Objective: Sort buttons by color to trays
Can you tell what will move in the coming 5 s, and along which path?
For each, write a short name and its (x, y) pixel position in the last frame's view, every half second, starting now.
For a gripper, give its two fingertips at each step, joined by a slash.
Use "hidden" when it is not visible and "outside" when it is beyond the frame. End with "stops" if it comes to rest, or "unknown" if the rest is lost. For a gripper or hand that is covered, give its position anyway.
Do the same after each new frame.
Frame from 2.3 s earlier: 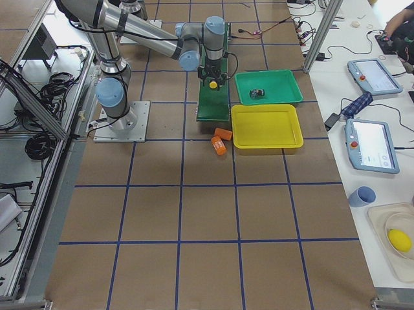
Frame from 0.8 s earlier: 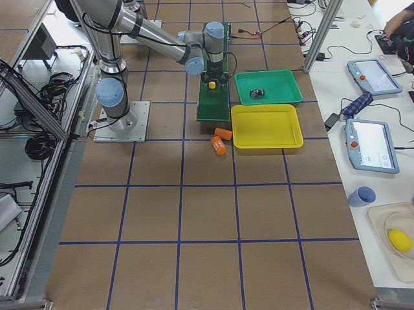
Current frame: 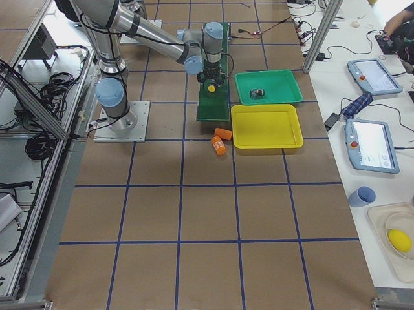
yellow push button: (212, 85) (213, 87) (223, 95) (247, 114) (261, 125) stops
yellow push button: hidden hidden hidden hidden hidden hidden hidden hidden (215, 89) (216, 90) (226, 99)
robot gripper: (204, 84)/(218, 87) (208, 85)/(218, 88) (219, 92)/(227, 94) (243, 110)/(252, 111) (247, 114)/(259, 116) (225, 100)/(241, 103) (213, 92)/(231, 96) (212, 91)/(227, 94) (210, 90)/(223, 93) (211, 89)/(221, 91) (221, 95)/(231, 98)

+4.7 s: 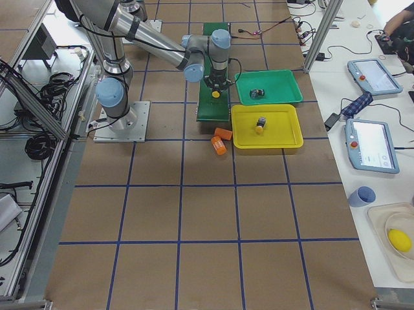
yellow push button: (216, 90) (231, 103) (245, 115) (252, 121) stops
green push button: hidden hidden hidden hidden (217, 81) (216, 83) (219, 83) (225, 81) (233, 80) (244, 80) (255, 80)
robot gripper: (212, 88)/(220, 90) (225, 99)/(237, 101) (238, 109)/(254, 112) (234, 103)/(252, 107) (216, 82)/(234, 86) (210, 79)/(225, 85) (214, 79)/(226, 86) (221, 78)/(230, 83) (228, 72)/(237, 77) (234, 64)/(247, 68) (240, 55)/(256, 60)

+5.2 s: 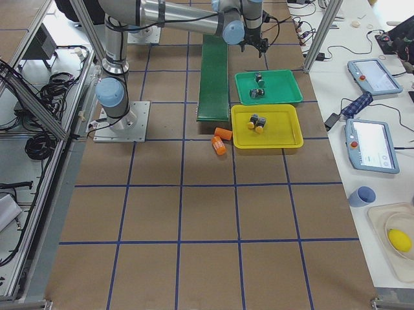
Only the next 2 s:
robot gripper: (243, 51)/(260, 57) (225, 43)/(235, 48) (214, 37)/(219, 42) stops

